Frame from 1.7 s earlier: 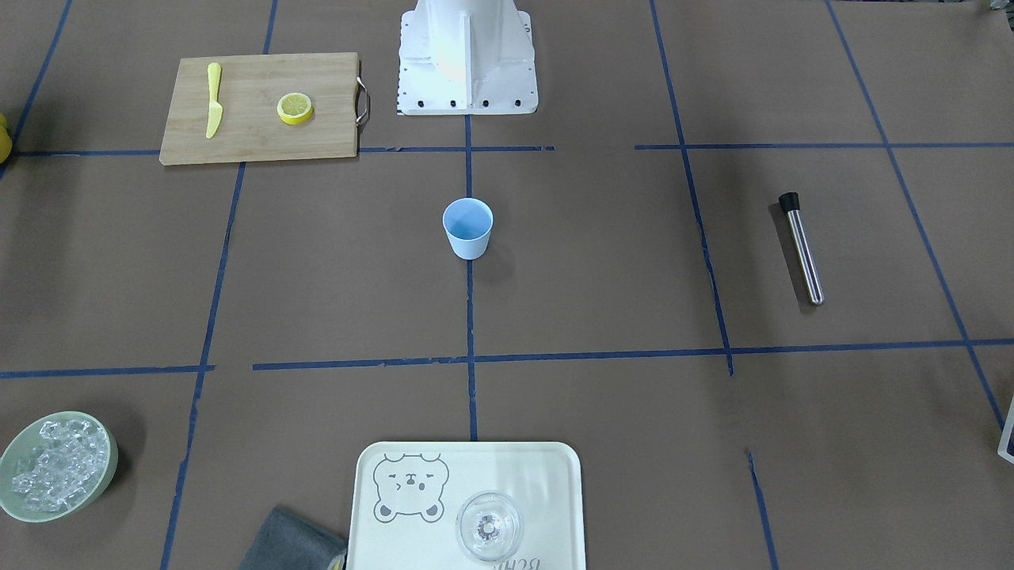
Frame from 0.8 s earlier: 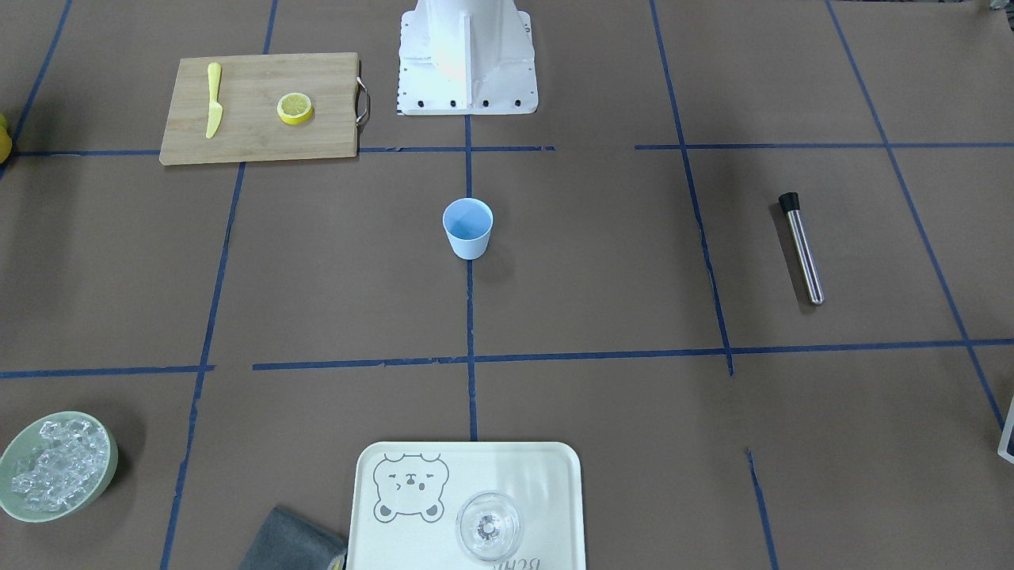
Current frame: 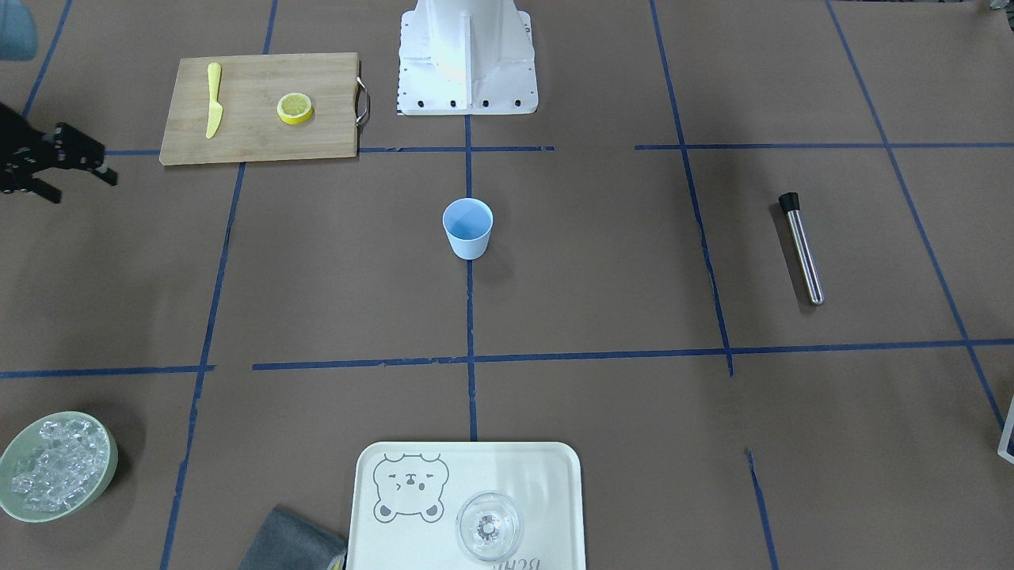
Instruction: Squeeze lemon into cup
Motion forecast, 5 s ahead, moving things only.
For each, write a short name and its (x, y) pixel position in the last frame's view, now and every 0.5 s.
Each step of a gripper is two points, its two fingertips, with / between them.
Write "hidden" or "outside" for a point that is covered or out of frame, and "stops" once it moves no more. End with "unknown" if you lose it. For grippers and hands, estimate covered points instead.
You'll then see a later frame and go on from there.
lemon slice: (295, 104) (295, 104) (295, 104) (295, 104) (295, 104) (295, 104) (295, 104) (308, 106) (323, 108) (333, 109) (333, 109)
robot's left gripper: outside outside outside outside stops
robot's right gripper: (117, 181)/(64, 197) (280, 128)/(232, 138) (318, 109)/(272, 115) (313, 116)/(266, 119) (318, 114)/(271, 115) (316, 115)/(270, 116) (314, 117)/(274, 117) (310, 118)/(279, 118) stops

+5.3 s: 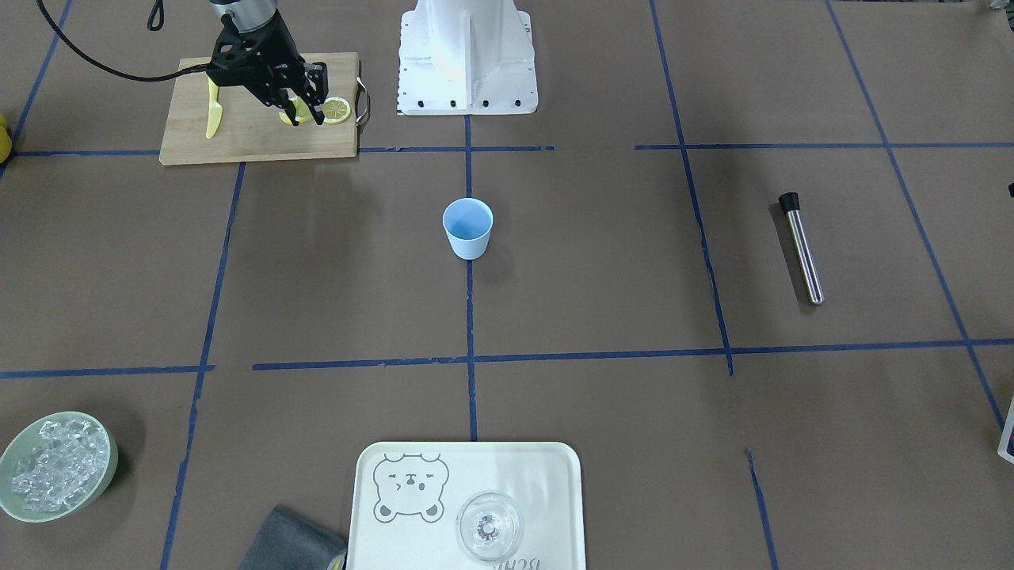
lemon slice: (303, 112) (365, 143) (426, 174) (451, 202) (464, 228) stops
robot's left gripper: outside/(1012, 194) outside/(1012, 193) outside/(1012, 192) outside/(1011, 191) outside/(1010, 191) (1006, 226)/(952, 202) (902, 242)/(852, 233) (856, 272)/(806, 269) (837, 280)/(788, 276) (826, 280)/(789, 278) (808, 279)/(793, 279)
robot's right gripper: (322, 125)/(301, 126) (392, 164)/(368, 163) (451, 203)/(424, 199) (469, 222)/(437, 217) (474, 228)/(438, 222) (460, 216)/(413, 209) (324, 202)/(269, 195) (256, 200)/(197, 194) stops

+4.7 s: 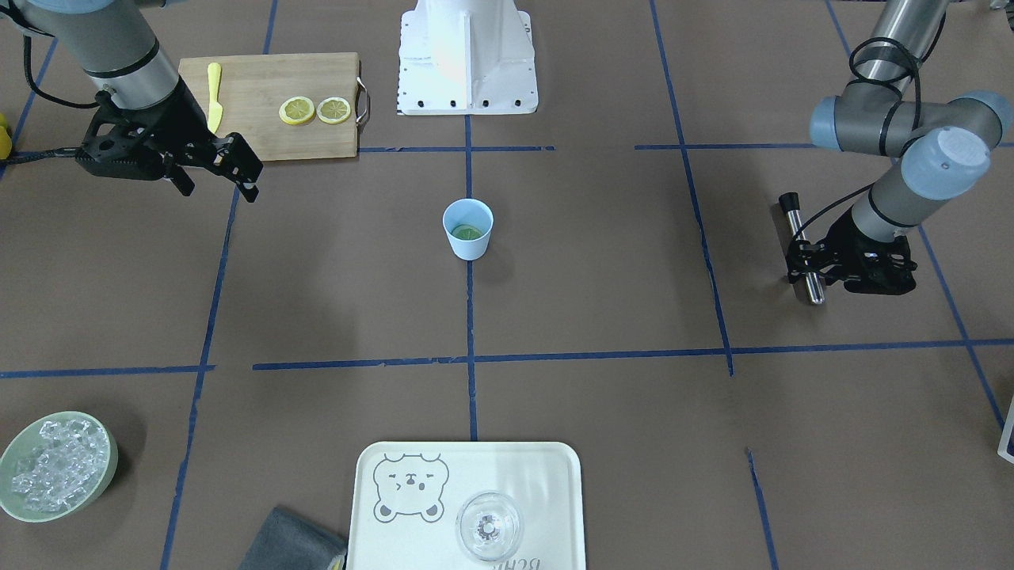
steel muddler with black tip: (802, 247) (763, 239) (661, 215) (517, 181) (470, 184) (463, 193) (463, 202) (463, 211) (470, 222) (479, 227) (487, 231)
robot's left gripper: (814, 280)/(798, 279) (790, 279)/(774, 277) (668, 248)/(651, 240) (505, 205)/(489, 193) (460, 199)/(443, 186) (459, 194)/(441, 182) (459, 200)/(441, 189) (459, 218)/(442, 208) (466, 234)/(450, 224) (453, 219)/(436, 209) (439, 181)/(421, 170)
robot's right gripper: (253, 198)/(195, 192) (254, 196)/(195, 191) (247, 193)/(187, 188) (237, 198)/(178, 192) (233, 199)/(174, 192) (221, 202)/(162, 194) (220, 204)/(161, 196) stops

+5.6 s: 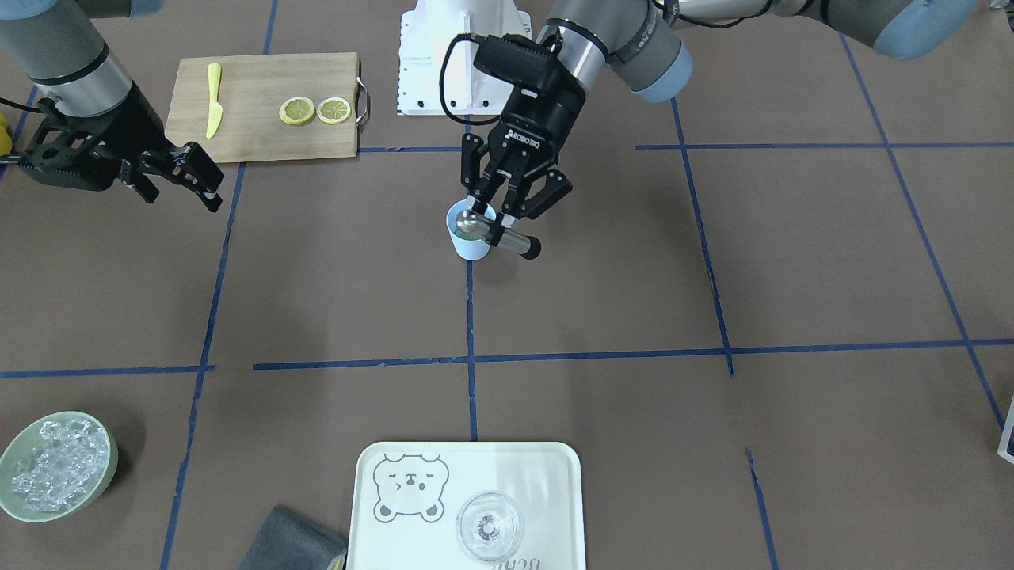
steel muddler with black tip: (497, 236) (609, 258) (718, 278) (749, 262) (781, 246) (798, 239) stops
robot's left gripper: (487, 245)/(468, 235) (612, 304)/(593, 297) (723, 303)/(704, 298) (808, 281)/(789, 279) (807, 271)/(790, 271) (812, 271)/(796, 272) (815, 272)/(798, 272) (815, 272)/(799, 273) (826, 271)/(792, 273) (880, 274)/(823, 273) outside/(970, 254)
robot's right gripper: (216, 208)/(157, 200) (200, 214)/(141, 205) (177, 209)/(120, 200) (164, 213)/(107, 204) (155, 216)/(98, 207) (154, 216)/(97, 206) (153, 216)/(96, 206) (153, 216)/(96, 207) (151, 217)/(94, 207) (127, 219)/(69, 211) (11, 235)/outside

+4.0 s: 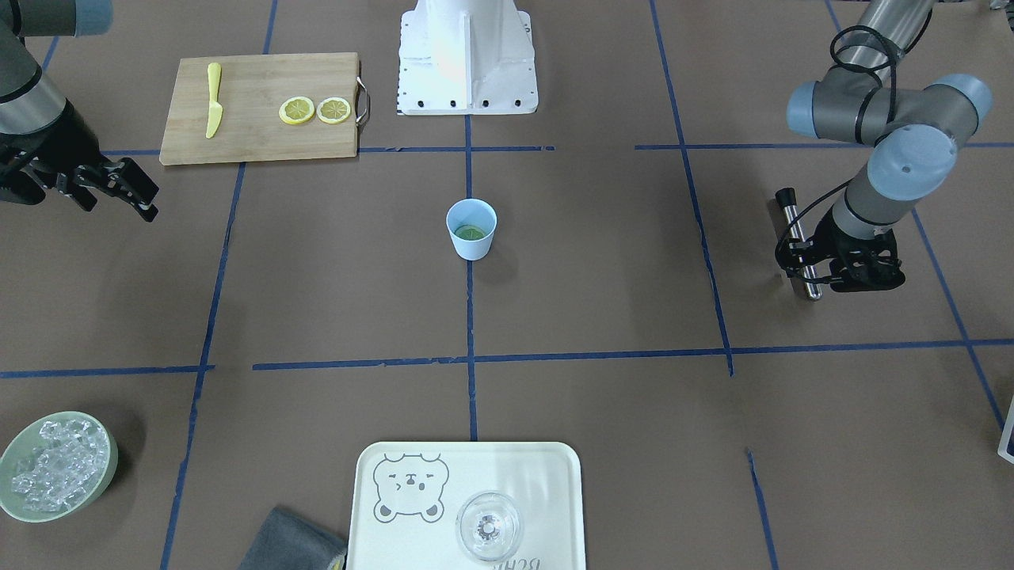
robot's left gripper: (829, 271)/(790, 273) (891, 275)/(832, 273) outside/(984, 251) outside outside outside outside outside outside stops
robot's right gripper: (151, 217)/(94, 207) (120, 220)/(61, 212) outside outside outside outside outside outside outside stops

